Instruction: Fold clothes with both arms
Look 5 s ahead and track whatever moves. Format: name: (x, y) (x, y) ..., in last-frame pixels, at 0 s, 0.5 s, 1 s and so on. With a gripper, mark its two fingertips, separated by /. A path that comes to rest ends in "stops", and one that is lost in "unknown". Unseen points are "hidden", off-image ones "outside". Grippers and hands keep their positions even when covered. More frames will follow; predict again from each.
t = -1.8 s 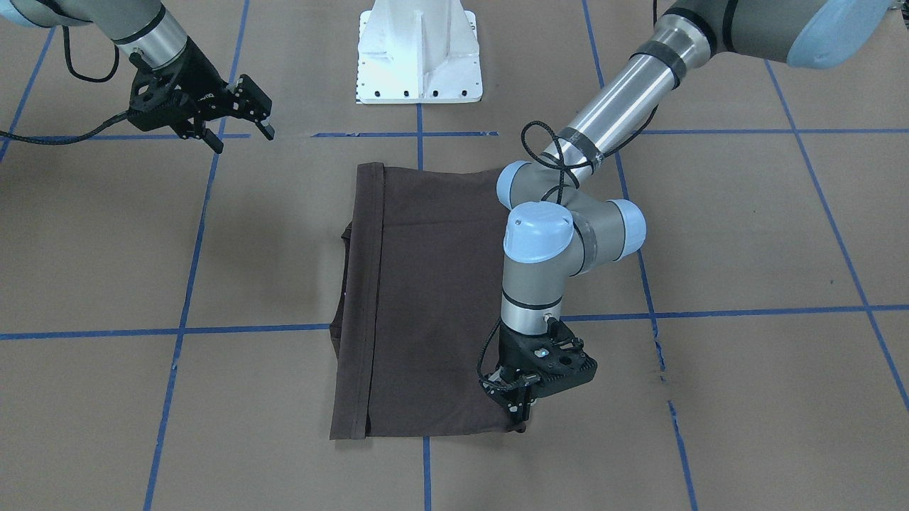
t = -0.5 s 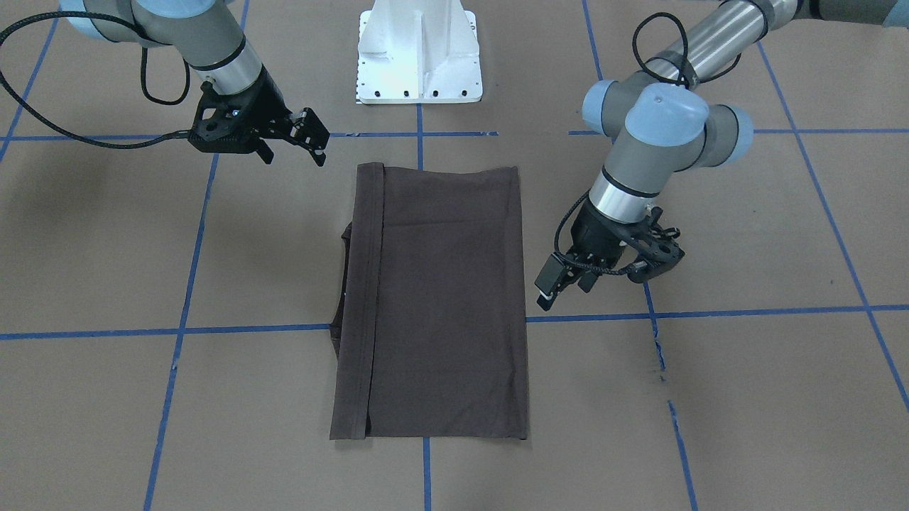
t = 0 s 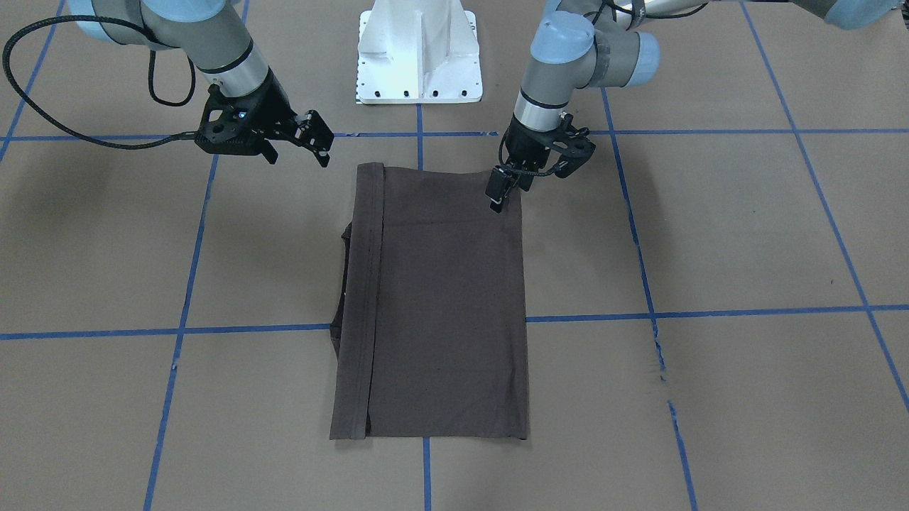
robot's left gripper: (523, 192)/(497, 211) (525, 180)/(501, 200) (524, 171)/(500, 191) (517, 163)/(493, 182) (519, 164)/(496, 183) (517, 169)/(499, 185) (512, 177)/(504, 183) (507, 175)/(506, 175) (506, 167)/(505, 167) stops
robot's right gripper: (325, 164)/(278, 162) (327, 164)/(280, 162) (328, 164)/(280, 162) (327, 164)/(279, 162) (326, 165)/(278, 163) (325, 166)/(277, 164) (324, 166)/(276, 164) (323, 168)/(276, 164) (345, 176)/(305, 162) (378, 189)/(342, 170) (383, 194)/(348, 174)

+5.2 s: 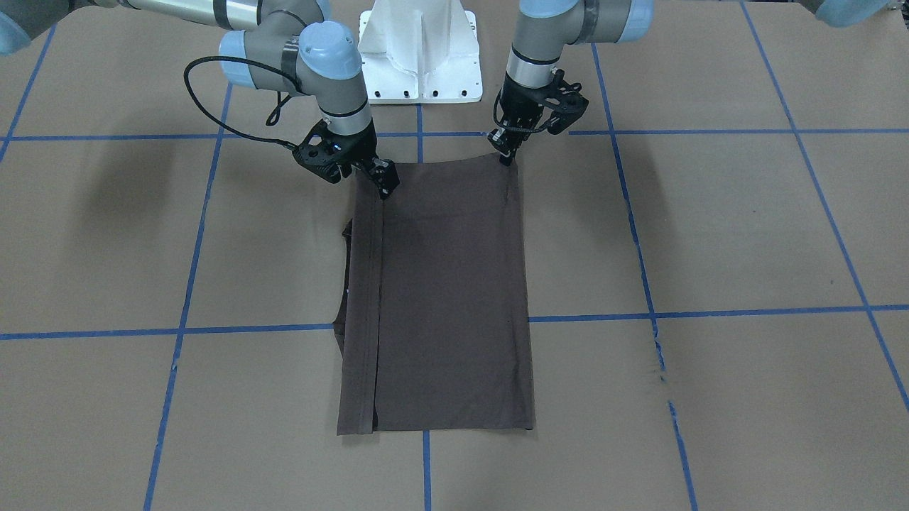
dark brown shirt: (436, 297) (437, 296) (437, 294) (438, 294) (438, 294) (438, 294) (438, 294) (439, 294) (444, 273) (450, 250) (453, 237)
robot's left gripper: (507, 163)/(506, 164) (507, 160)/(506, 161) (507, 160)/(506, 160) (507, 160)/(506, 161) (507, 160)/(506, 161) (507, 160)/(506, 161) (507, 160)/(507, 161) (507, 160)/(506, 161) (508, 149)/(507, 150) (493, 112)/(493, 113) (489, 102)/(488, 102)
robot's right gripper: (385, 196)/(350, 177) (385, 197)/(351, 177) (386, 195)/(351, 175) (386, 194)/(353, 175) (386, 193)/(357, 177) (386, 192)/(363, 179) (387, 189)/(376, 183) (388, 186)/(387, 186) (376, 172)/(374, 172) (375, 145)/(374, 144) (380, 143)/(378, 142)

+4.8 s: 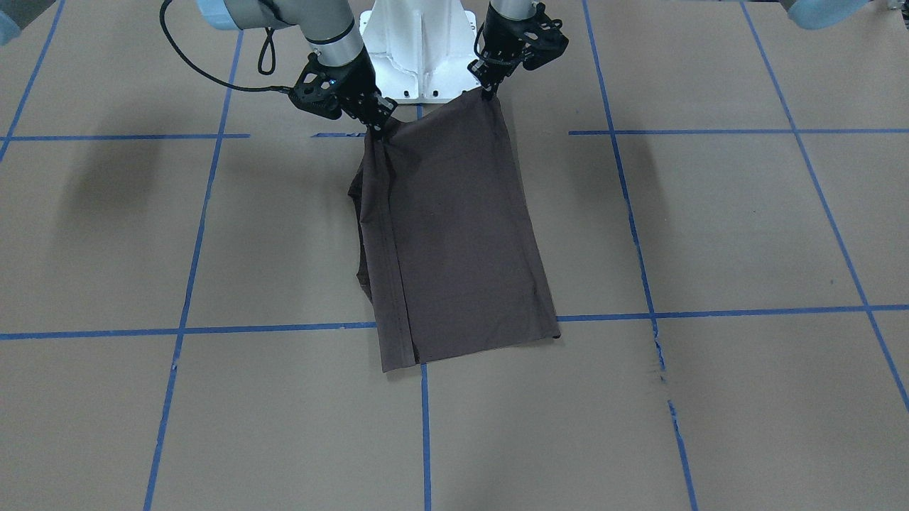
dark brown shirt: (453, 236) (453, 239) (454, 266) (456, 295) (448, 300) stops
robot's left gripper: (489, 99)/(488, 100) (494, 121)/(493, 122) (515, 196)/(514, 196) (537, 299)/(534, 301) (594, 336)/(564, 352) (639, 309)/(596, 324) (690, 282)/(642, 294) (702, 274)/(653, 286) (706, 272)/(659, 284) stops
robot's right gripper: (379, 137)/(378, 136) (381, 165)/(380, 165) (404, 238)/(403, 237) (409, 336)/(407, 335) (402, 370)/(372, 352) (403, 369)/(359, 341) (448, 285)/(396, 271) (464, 245)/(413, 245) (454, 239)/(408, 251) (452, 234)/(413, 251) (446, 234)/(416, 247)

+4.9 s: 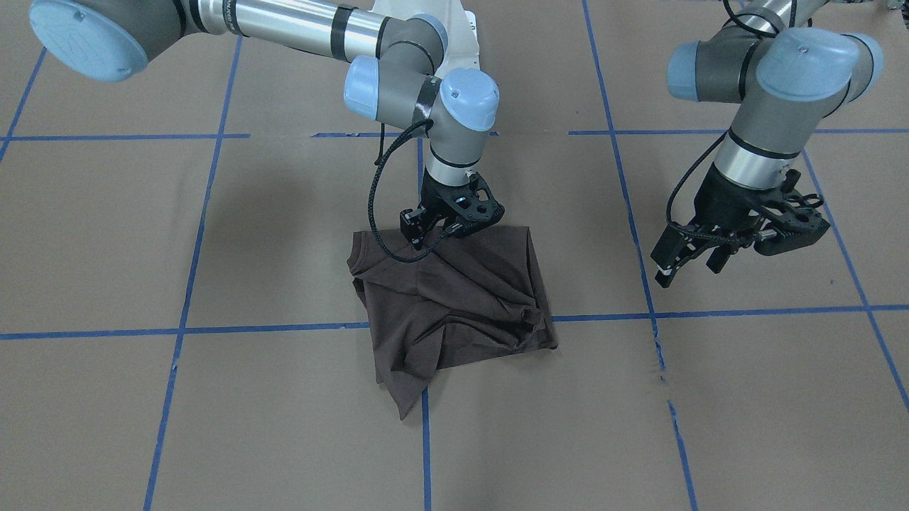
dark brown shirt: (447, 301) (447, 304) (446, 306) (440, 320) (437, 328) stops
robot's right gripper: (449, 232)/(415, 247) (432, 241)/(420, 246) (421, 249)/(421, 249) (404, 278)/(404, 278) (393, 296)/(393, 297) (399, 297)/(376, 306) (400, 292)/(353, 309) (392, 295)/(372, 303) (385, 300)/(373, 305) (381, 302)/(373, 305) (377, 304)/(377, 304)

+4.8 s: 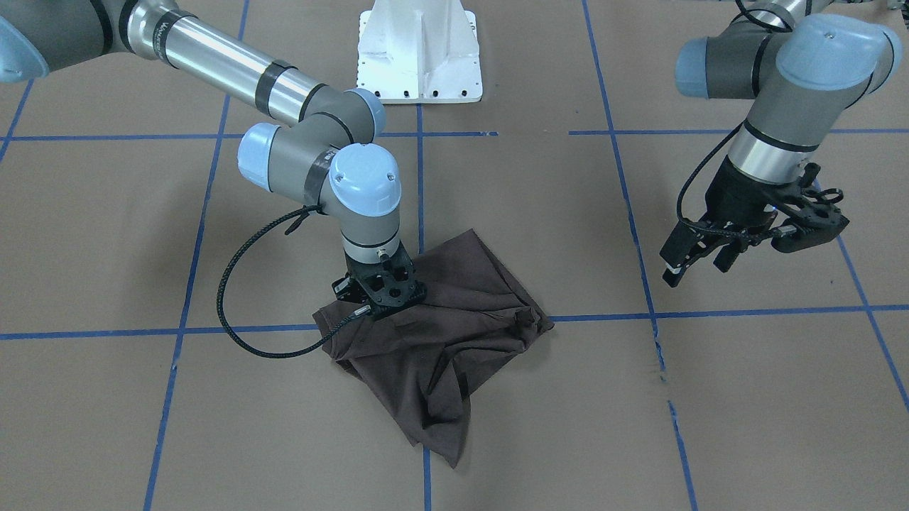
robot's right gripper: (377, 303)/(377, 303) (376, 319)/(376, 319) (391, 352)/(390, 353) (395, 323)/(366, 332) (408, 291)/(360, 306) (405, 287)/(373, 297) (394, 298)/(374, 304) (392, 303)/(370, 309) (387, 302)/(384, 303) (390, 310)/(389, 310) (411, 371)/(410, 371)

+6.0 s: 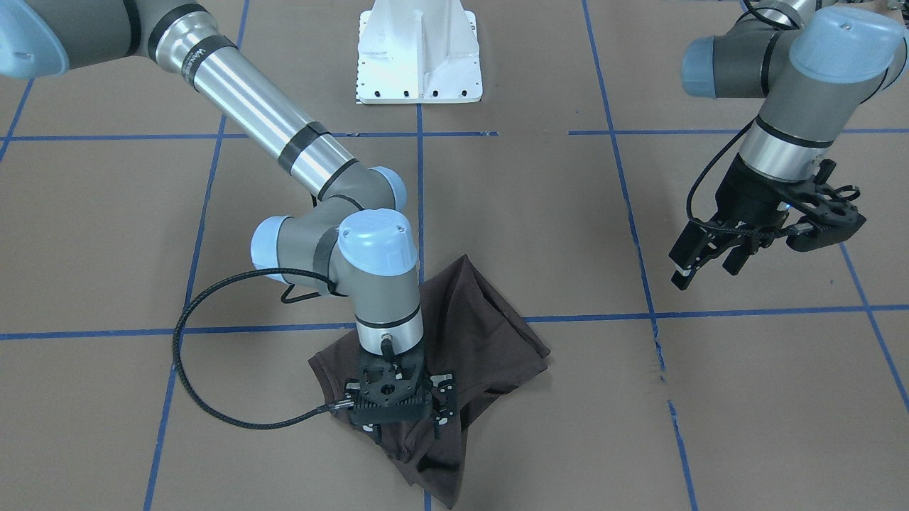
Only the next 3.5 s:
robot's left gripper: (726, 273)/(679, 286) (694, 278)/(647, 289) (702, 270)/(650, 274) (902, 253)/(828, 245) outside outside outside outside
robot's right gripper: (435, 436)/(386, 440) (362, 432)/(294, 439) (93, 410)/(8, 426) outside outside outside outside outside

